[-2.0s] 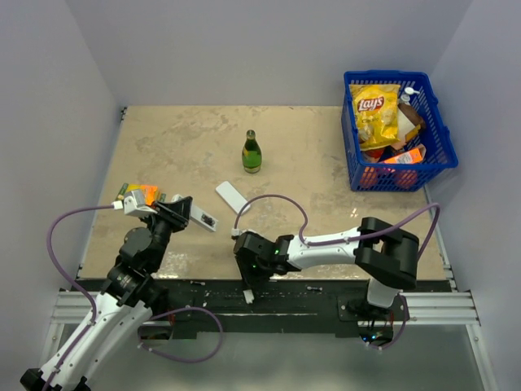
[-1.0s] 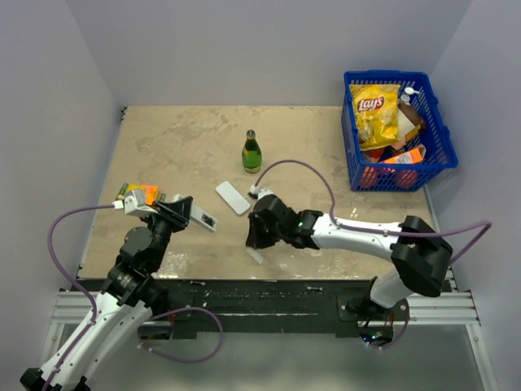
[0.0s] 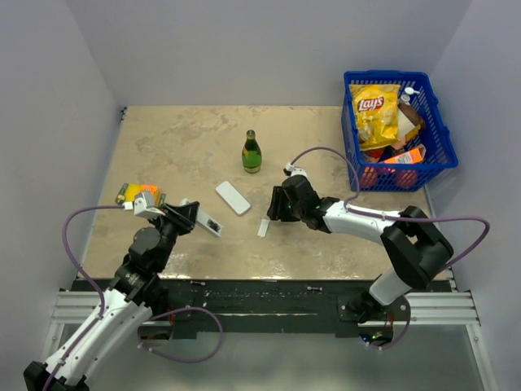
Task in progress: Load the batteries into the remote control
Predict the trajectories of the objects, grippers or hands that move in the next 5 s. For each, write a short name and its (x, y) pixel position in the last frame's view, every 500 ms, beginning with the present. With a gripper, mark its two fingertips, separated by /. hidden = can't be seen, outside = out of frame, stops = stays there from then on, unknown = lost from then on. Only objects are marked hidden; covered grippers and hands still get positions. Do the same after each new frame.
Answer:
robot's left gripper: (192, 203)/(196, 202) (192, 203)/(196, 201) (189, 203)/(193, 201) (191, 209)/(195, 208) (180, 207)/(184, 206) (180, 208)/(184, 206) (180, 209)/(184, 207) (181, 210)/(185, 208) (181, 210)/(185, 208) (189, 207)/(193, 205) (191, 203)/(194, 201)
robot's right gripper: (268, 213)/(279, 213) (258, 237)/(271, 235) (234, 232)/(247, 229) (243, 218)/(257, 202) (257, 226)/(263, 208) (258, 234)/(261, 218) (262, 244)/(265, 230) (258, 237)/(262, 224) (255, 236)/(257, 227) (256, 234)/(257, 232) (259, 239)/(261, 232)

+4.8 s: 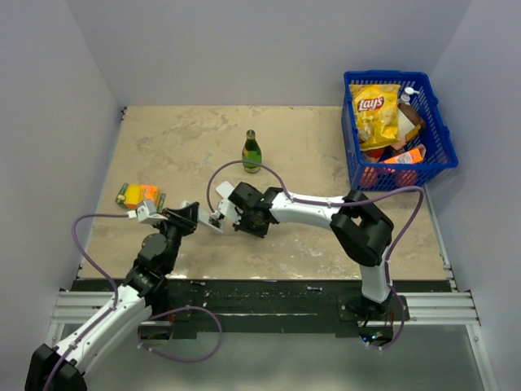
white remote control: (203, 217) (200, 217) (199, 218) (199, 218) (200, 218) (200, 218) (202, 218) (204, 213) (206, 209) (209, 208) (213, 208)
small white battery cover: hidden hidden hidden hidden hidden (254, 229) (256, 232) (251, 224) (247, 218) (241, 215) (235, 212)
robot's left gripper: (192, 204)/(195, 202) (189, 204)/(193, 202) (189, 205)/(192, 203) (189, 205)/(193, 204) (189, 205)/(193, 204) (189, 206)/(193, 204) (191, 205)/(194, 204) (191, 199)/(194, 198) (194, 196)/(196, 194) (200, 197)/(202, 195) (203, 194)/(206, 192)
robot's right gripper: (257, 234)/(257, 233) (263, 242)/(267, 228) (267, 235)/(272, 222) (266, 239)/(271, 224) (266, 237)/(269, 225) (266, 234)/(267, 228) (266, 236)/(267, 231) (263, 232)/(265, 226) (257, 225)/(259, 219) (251, 223)/(254, 217) (245, 220)/(247, 214)

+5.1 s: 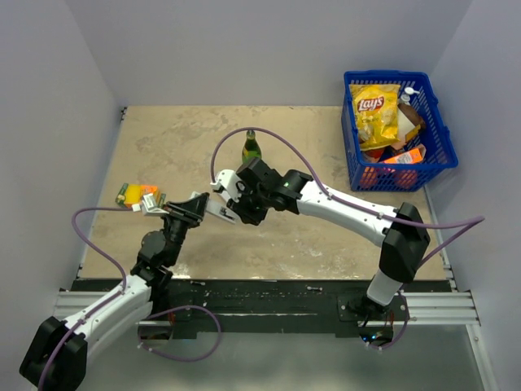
robot's right gripper: (244, 220)/(247, 214) (240, 219)/(242, 213) (240, 221)/(242, 215) (240, 220)/(242, 214) (240, 220)/(243, 214) (240, 220)/(242, 214) (240, 221)/(243, 215) (239, 219)/(241, 214) (239, 216)/(239, 216) (239, 216)/(239, 216) (235, 204)/(242, 195)

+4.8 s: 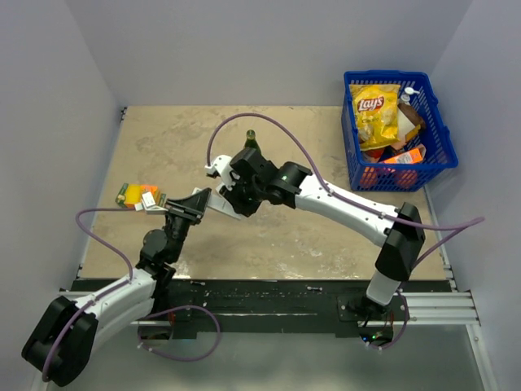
white remote control: (218, 204) (219, 201) (221, 200) (221, 200) (221, 200) (220, 200) (221, 202) (225, 207) (230, 211) (218, 217) (204, 223)
small white battery cover: (233, 211) (234, 208) (235, 207) (235, 207) (234, 207) (233, 206) (234, 209) (238, 214) (244, 220) (245, 226) (247, 232)
robot's left gripper: (207, 190)/(208, 188) (206, 187)/(207, 186) (208, 186)/(209, 185) (209, 186)/(210, 185) (208, 185)/(209, 184) (207, 185)/(209, 184) (208, 185)/(210, 185) (215, 191)/(217, 190) (221, 195)/(223, 195) (212, 197)/(214, 196) (189, 209)/(194, 207)
robot's right gripper: (236, 210)/(239, 205) (257, 190)/(270, 183) (251, 210)/(264, 209) (240, 208)/(253, 209) (238, 209)/(251, 210) (236, 210)/(246, 211) (234, 210)/(243, 211) (237, 215)/(247, 216) (226, 206)/(235, 207) (241, 198)/(258, 198) (244, 225)/(266, 219)

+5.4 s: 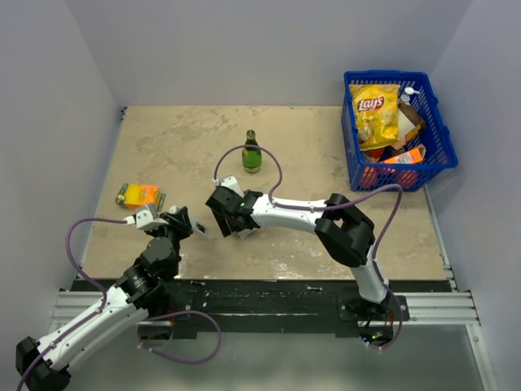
white remote control: (190, 222) (190, 223) (190, 223) (190, 223) (190, 223) (190, 223) (190, 223) (192, 223) (197, 221) (210, 213) (223, 208)
robot's left gripper: (179, 209)/(184, 207) (178, 210)/(183, 208) (179, 210)/(184, 208) (179, 210)/(184, 208) (179, 210)/(184, 208) (180, 210)/(185, 208) (180, 210)/(185, 208) (182, 209)/(186, 208) (185, 211)/(190, 209) (197, 198)/(200, 197) (214, 193)/(217, 192)
robot's right gripper: (231, 227)/(252, 217) (240, 231)/(260, 220) (258, 238)/(278, 227) (243, 227)/(265, 220) (248, 232)/(269, 224) (263, 238)/(284, 230) (261, 241)/(276, 235) (263, 241)/(271, 237) (265, 240)/(271, 238) (265, 231)/(271, 227) (263, 223)/(268, 218)

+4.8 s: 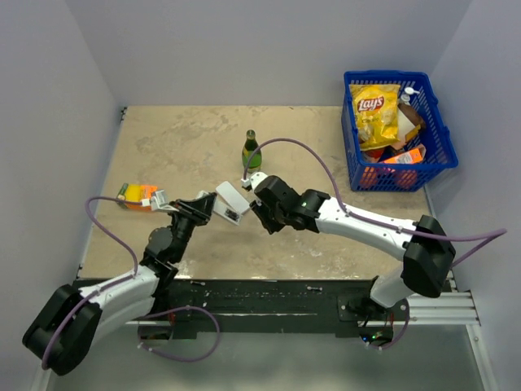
robot's left gripper: (210, 193)/(213, 192) (217, 192)/(219, 192) (218, 195)/(220, 195) (219, 197)/(221, 197) (220, 198)/(222, 197) (220, 199)/(222, 198) (221, 199)/(223, 198) (221, 199)/(223, 198) (220, 199)/(222, 198) (219, 197)/(221, 196) (218, 195)/(219, 193)
robot's right gripper: (265, 224)/(270, 220) (256, 226)/(260, 220) (252, 226)/(255, 220) (249, 231)/(252, 224) (249, 231)/(251, 225) (248, 231)/(251, 225) (248, 231)/(251, 225) (248, 231)/(250, 225) (249, 227)/(250, 225) (247, 223)/(250, 217) (241, 215)/(249, 205)

